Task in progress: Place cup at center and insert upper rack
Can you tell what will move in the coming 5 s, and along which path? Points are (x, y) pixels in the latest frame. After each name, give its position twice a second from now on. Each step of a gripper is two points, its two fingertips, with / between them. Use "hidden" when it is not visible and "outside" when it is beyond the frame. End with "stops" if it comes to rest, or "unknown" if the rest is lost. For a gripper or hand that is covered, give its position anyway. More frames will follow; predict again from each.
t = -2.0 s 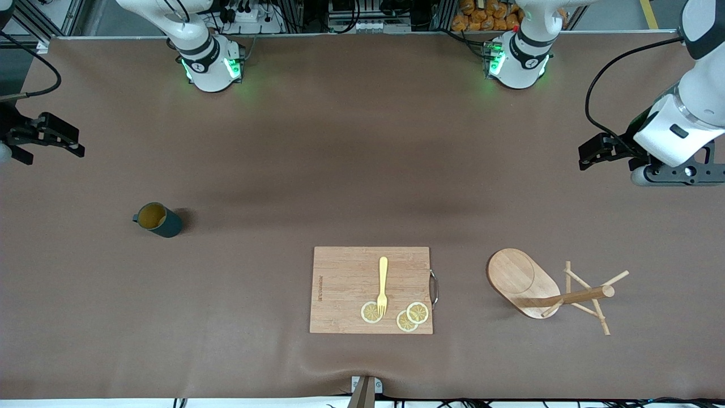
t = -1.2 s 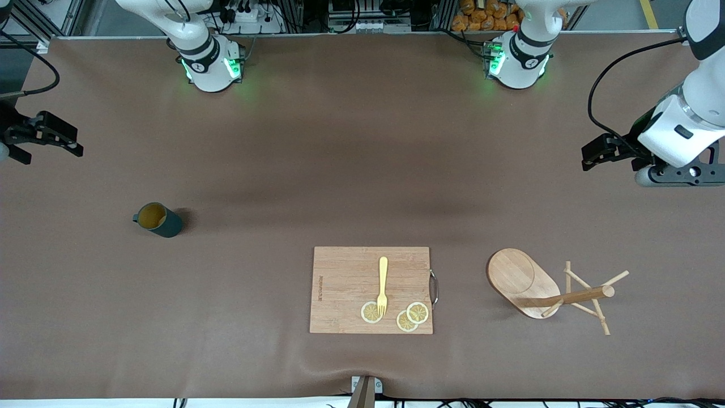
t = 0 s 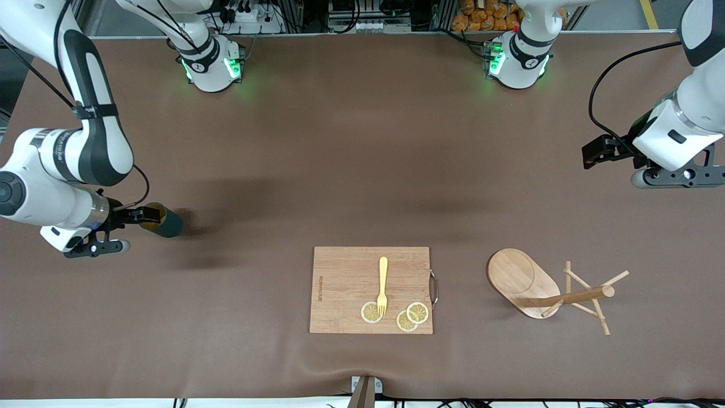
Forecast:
dark teal mug: (159, 220) (159, 220) (159, 221) (159, 222) (161, 226) (164, 233) (192, 232) (272, 202) (333, 159) (362, 141) (369, 137)
robot's right gripper: (124, 224)/(157, 219) (145, 214)/(174, 211) (149, 218)/(178, 215) (158, 222)/(182, 219) (168, 222)/(170, 222) (166, 226)/(167, 226) (195, 225)/(197, 225) (280, 196)/(281, 196) (341, 154)/(342, 154) (372, 137)/(374, 137) (384, 130)/(385, 131)

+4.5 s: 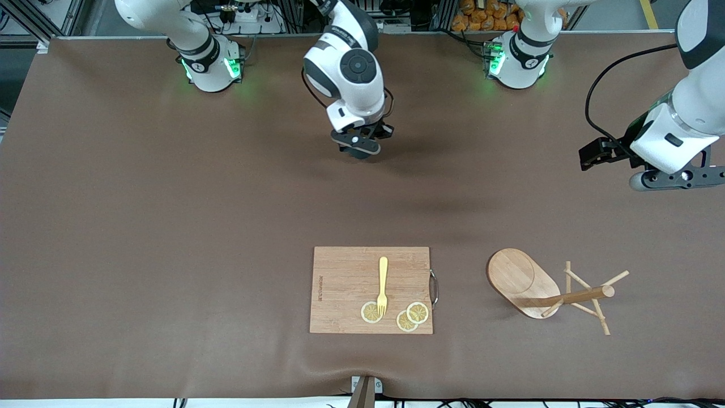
dark teal mug: (361, 142) (369, 138) (376, 134) stops
robot's left gripper: (584, 167)/(629, 164) (582, 167)/(627, 164) (582, 168)/(627, 164) (581, 168)/(626, 163) (574, 168)/(618, 162) (571, 168)/(614, 160) (546, 164)/(585, 147) (492, 147)/(522, 119) (414, 129)/(439, 99) (366, 133)/(386, 105) (354, 139)/(367, 111)
robot's right gripper: (371, 137)/(372, 137) (383, 130)/(384, 131) (388, 131)/(389, 132) (390, 132)/(391, 132) (387, 130)/(395, 134) (385, 133)/(410, 147) (339, 137)/(370, 152) (225, 141)/(262, 153) (87, 161)/(127, 164) (24, 175)/(72, 177) (32, 185)/(79, 186)

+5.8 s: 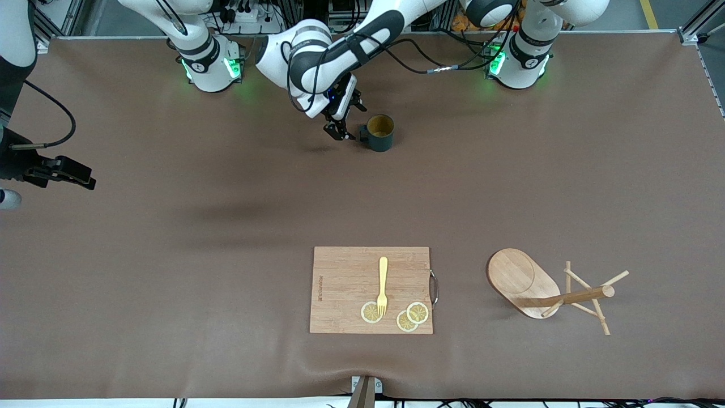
dark teal mug: (378, 133) (378, 133) (378, 133) (378, 133) (378, 133) (378, 133) (376, 133) (373, 134) (378, 146) (411, 183) (465, 228)
robot's left gripper: (353, 137)/(363, 111) (352, 140)/(361, 114) (354, 141)/(362, 115) (355, 141)/(363, 115) (356, 142)/(364, 116) (363, 139)/(367, 126) (366, 135)/(367, 130) (359, 134)/(361, 128) (355, 141)/(358, 135) (384, 175)/(389, 168) (444, 216)/(450, 209)

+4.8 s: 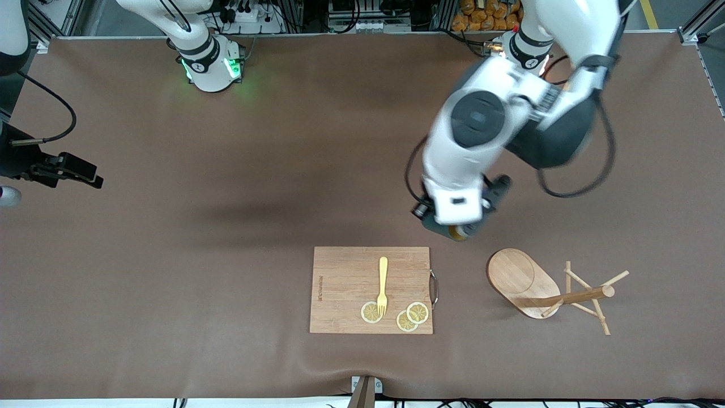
dark teal mug: (452, 222) (495, 240) (524, 252) (532, 259) (546, 261) (552, 257) (556, 257) (561, 260) (569, 265) (571, 267) (568, 271)
robot's left gripper: (428, 207)/(434, 200) (480, 228)/(486, 221) (522, 235)/(526, 229) (538, 250)/(539, 243) (555, 251)/(555, 243) (566, 248)/(565, 241) (572, 250)/(571, 242) (577, 253)/(575, 245) (588, 258)/(586, 250) (590, 259)/(587, 252) (594, 266)/(587, 249)
robot's right gripper: (58, 183)/(99, 184) (57, 183)/(98, 184) (56, 183)/(98, 184) (57, 183)/(99, 184) (62, 184)/(104, 184) (60, 186)/(102, 186) (27, 175)/(76, 178) (44, 169)/(90, 171) (49, 166)/(94, 168) stops

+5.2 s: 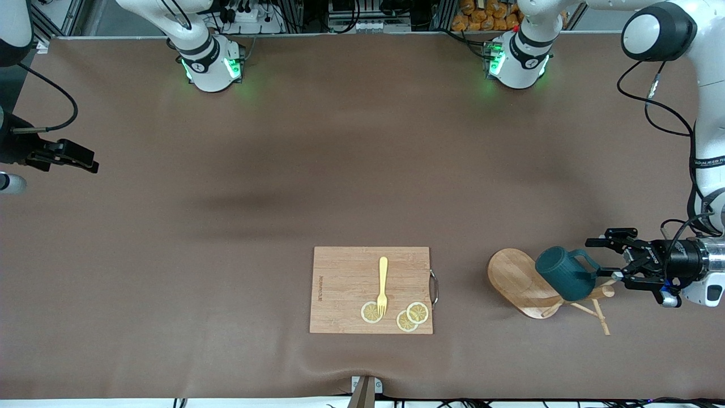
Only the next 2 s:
robot's left gripper: (599, 272)/(588, 244) (607, 273)/(595, 240) (598, 249)/(601, 221) (547, 207)/(579, 193) (596, 162)/(639, 152)

